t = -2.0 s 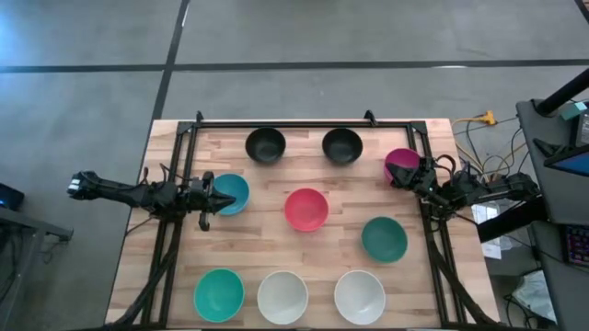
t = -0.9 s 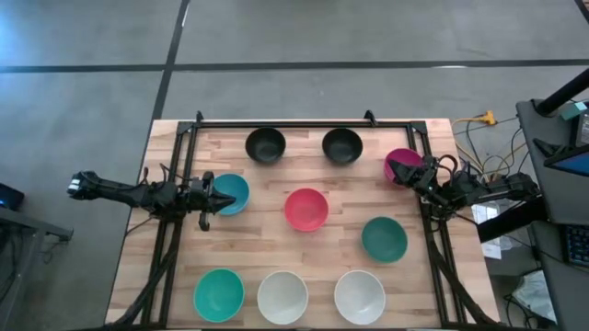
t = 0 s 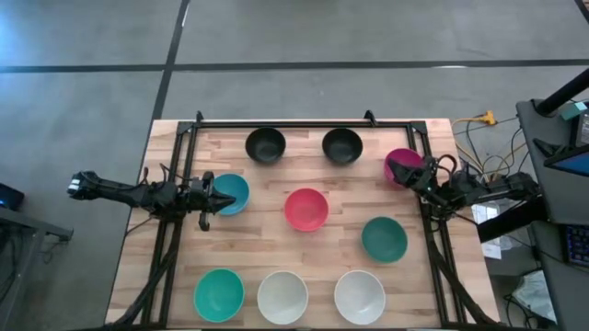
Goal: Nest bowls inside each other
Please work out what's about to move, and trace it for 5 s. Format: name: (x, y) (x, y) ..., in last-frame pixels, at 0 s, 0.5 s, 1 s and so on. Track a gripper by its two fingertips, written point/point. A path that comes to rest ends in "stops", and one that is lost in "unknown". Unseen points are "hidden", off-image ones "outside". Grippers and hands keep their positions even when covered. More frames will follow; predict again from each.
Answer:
robot's left gripper: (237, 202)/(237, 202) (237, 198)/(237, 198) (191, 155)/(191, 155) (177, 160)/(177, 160) (234, 173)/(234, 173) (246, 169)/(246, 169) (265, 168)/(265, 168) (272, 173)/(272, 173) (279, 180)/(279, 180) stops
robot's right gripper: (386, 160)/(386, 160) (391, 153)/(391, 153) (357, 161)/(357, 161) (349, 179)/(349, 179) (384, 183)/(384, 183) (395, 163)/(395, 163) (399, 165)/(401, 163) (390, 172)/(397, 167) (389, 181)/(395, 177) (391, 184)/(395, 182) (391, 185)/(391, 185)

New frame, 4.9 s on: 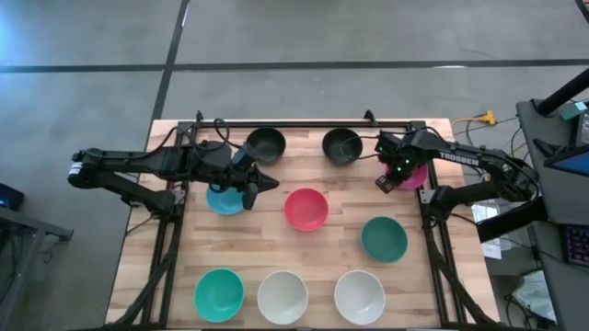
magenta bowl: (407, 169) (388, 158) (343, 152) (307, 175) (300, 196) (302, 204) (305, 208) stops
robot's left gripper: (280, 183)/(280, 183) (279, 189)/(279, 189) (274, 188)/(274, 188) (251, 186)/(251, 186) (244, 186)/(244, 186) (240, 192)/(240, 192) stops
robot's right gripper: (392, 183)/(392, 183) (379, 175)/(379, 175) (344, 155)/(345, 155) (324, 206)/(324, 206) (320, 219)/(320, 219) (318, 220)/(318, 220) (321, 226)/(321, 226) stops

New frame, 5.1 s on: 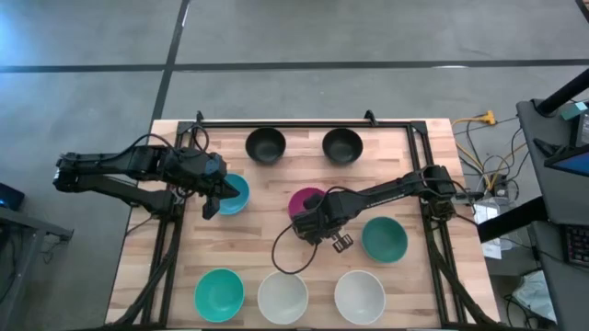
robot's left gripper: (240, 194)/(240, 194) (240, 194)/(240, 194) (240, 194)/(240, 194) (240, 194)/(240, 194) (240, 194)/(240, 194) (240, 194)/(240, 194) (249, 195)/(249, 195) (271, 190)/(271, 190) (236, 165)/(236, 165) (220, 165)/(220, 165) (216, 170)/(216, 170)
robot's right gripper: (324, 227)/(323, 226) (319, 226)/(317, 222) (314, 229)/(314, 229) (313, 228)/(313, 228) (315, 228)/(315, 228) (315, 219)/(315, 219) (359, 195)/(359, 195) (378, 207)/(378, 207) (377, 214)/(380, 206) (377, 226)/(376, 218) (374, 225)/(374, 220)

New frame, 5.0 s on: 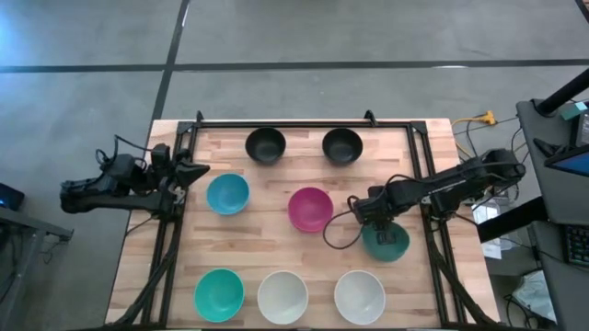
dark green bowl: (386, 240) (386, 246) (380, 246) (377, 214) (330, 202) (316, 207) (314, 197) (316, 201) (318, 205) (313, 205) (312, 202)
robot's right gripper: (374, 225)/(374, 220) (371, 230)/(371, 227) (374, 225)/(374, 225) (372, 190)/(372, 190) (331, 179)/(331, 179) (314, 186)/(314, 186) (316, 175)/(316, 175) (317, 173)/(317, 173) (322, 185)/(322, 185) stops

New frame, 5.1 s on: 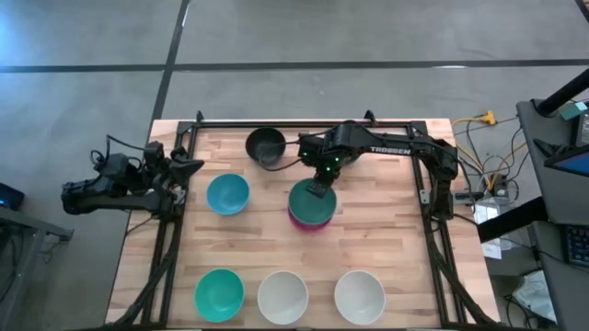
robot's left gripper: (211, 165)/(211, 165) (211, 165)/(211, 165) (211, 165)/(211, 165) (208, 160)/(208, 160) (220, 165)/(220, 165) (229, 198)/(229, 198) (227, 209)/(227, 209) (234, 201)/(235, 211) (234, 205)/(238, 217) (232, 206)/(237, 217) (235, 213)/(237, 217)
robot's right gripper: (321, 184)/(321, 184) (317, 193)/(317, 193) (317, 192)/(317, 191) (315, 191)/(318, 186) (314, 171)/(316, 167) (334, 173)/(335, 170) (341, 177)/(341, 174) (347, 175)/(348, 172) stops

